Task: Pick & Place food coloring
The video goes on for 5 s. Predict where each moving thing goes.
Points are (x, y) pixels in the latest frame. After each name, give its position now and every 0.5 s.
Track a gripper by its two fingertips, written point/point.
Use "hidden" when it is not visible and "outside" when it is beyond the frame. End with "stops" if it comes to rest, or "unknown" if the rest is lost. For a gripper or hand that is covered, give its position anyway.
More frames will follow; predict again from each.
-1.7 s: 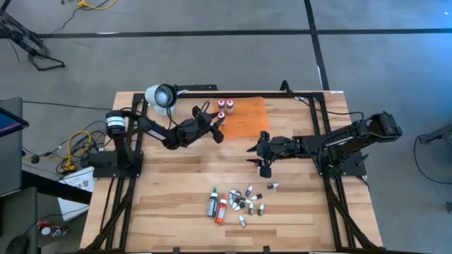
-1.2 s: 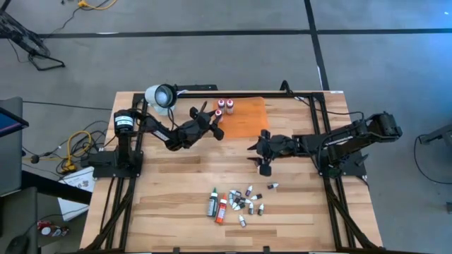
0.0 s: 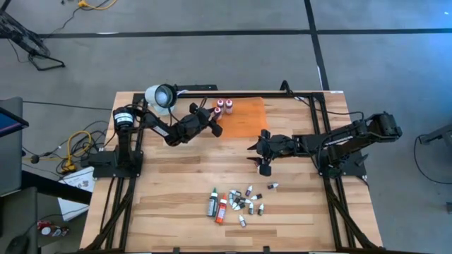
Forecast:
robot's left gripper: (217, 108)/(221, 111) (216, 106)/(219, 109) (216, 106)/(220, 109) (217, 105)/(222, 110) (215, 104)/(220, 108) (218, 103)/(223, 108) (218, 103)/(223, 108) (224, 122)/(228, 130) (212, 184)/(210, 192) (209, 215)/(206, 223) (216, 229)/(213, 237)
robot's right gripper: (247, 158)/(247, 150) (247, 158)/(247, 150) (247, 158)/(247, 150) (247, 158)/(247, 150) (247, 159)/(247, 151) (247, 159)/(247, 151) (247, 159)/(247, 151) (247, 159)/(247, 151) (246, 179)/(243, 171) (239, 206)/(235, 200) (238, 200)/(235, 194)

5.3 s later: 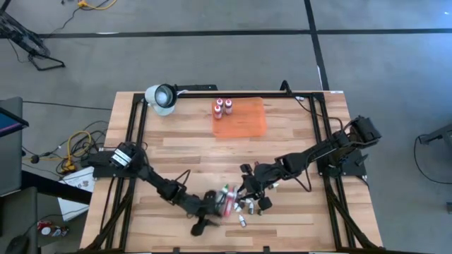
red-capped food coloring bottle: (230, 202) (236, 189) (238, 184) (239, 181) (238, 181) (238, 180) (240, 179) (244, 178) (243, 179) (244, 178) hidden
green-capped food coloring bottle: (221, 198) (225, 174) (226, 170) (226, 167) (226, 166) (225, 165) stops
small blue dropper bottle: (235, 197) hidden hidden hidden hidden hidden hidden hidden hidden hidden (241, 167)
small dark dropper bottle: (238, 193) (243, 192) (244, 190) (246, 190) stops
robot's left gripper: (223, 218)/(220, 226) (230, 191)/(230, 199) (231, 186)/(231, 194) (234, 183)/(234, 191) (234, 183)/(234, 191) (238, 185)/(237, 193) (235, 184)/(234, 192) (241, 181)/(241, 188) (241, 181)/(240, 189) (244, 180)/(244, 188) (222, 174)/(222, 182)
robot's right gripper: (240, 198)/(237, 193) (240, 190)/(238, 184) (245, 182)/(245, 176) (247, 178)/(247, 172) (247, 179)/(247, 173) (247, 178)/(246, 173) (247, 174)/(247, 169) (246, 172)/(246, 167) (245, 170)/(246, 165) (244, 170)/(244, 165) (239, 167)/(240, 162)

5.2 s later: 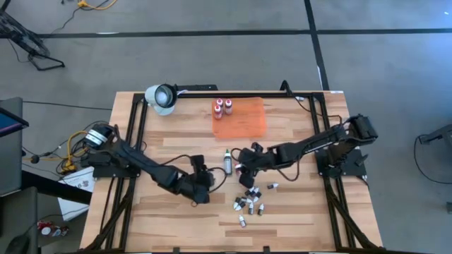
robot's right gripper: (237, 169)/(239, 164) (235, 171)/(239, 163) (238, 173)/(242, 165) (242, 178)/(245, 171) (247, 178)/(249, 171) (248, 178)/(249, 171) (251, 179)/(251, 172) (251, 179)/(251, 172) (249, 178)/(249, 171) (248, 177)/(249, 171) (245, 174)/(245, 166)

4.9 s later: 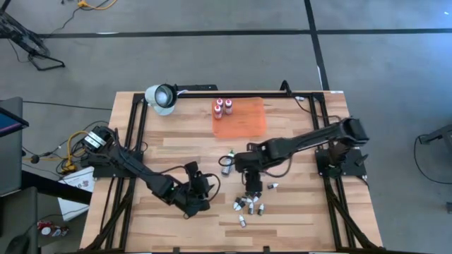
red-capped food coloring bottle: hidden (255, 158) (258, 144) (262, 129) (265, 113) (247, 99) (239, 97) (240, 97) (241, 98) (239, 103) (239, 105)
robot's left gripper: (212, 176)/(215, 184) (211, 177)/(214, 185) (211, 177)/(215, 185) (211, 172)/(214, 179) (211, 158)/(216, 164) (210, 148)/(215, 155) (207, 146)/(211, 152) stops
robot's right gripper: (246, 175)/(246, 168) (249, 162)/(250, 154) (266, 151)/(267, 144) (271, 127)/(273, 121) (264, 110)/(268, 105) (242, 96)/(246, 91) (233, 95)/(237, 91) (235, 96)/(238, 92) stops

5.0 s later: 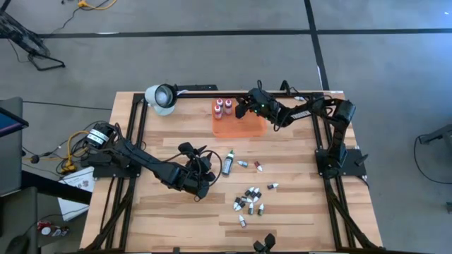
robot's right gripper: (236, 97)/(240, 95) (235, 99)/(239, 97) (234, 98)/(238, 96) (233, 94)/(236, 91) (237, 96)/(240, 92) (240, 118)/(242, 113) (238, 121)/(240, 116) (240, 118)/(243, 114) (240, 112)/(242, 108) stops

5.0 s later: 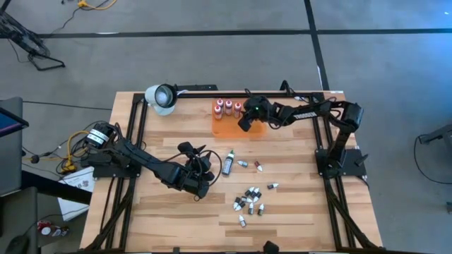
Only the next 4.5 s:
robot's left gripper: (206, 146)/(210, 152) (206, 145)/(210, 152) (206, 145)/(210, 152) (206, 146)/(211, 152) (209, 150)/(213, 157) (228, 156)/(230, 164) (229, 153)/(232, 159) (225, 151)/(231, 155) (229, 154)/(234, 158) (226, 156)/(232, 162)
robot's right gripper: (241, 111)/(244, 108) (240, 110)/(243, 107) (241, 108)/(244, 105) (242, 107)/(244, 104) (246, 101)/(249, 97) (255, 119)/(257, 115) (268, 129)/(270, 124) (289, 135)/(290, 130) (293, 139)/(293, 133) (293, 139)/(293, 133)

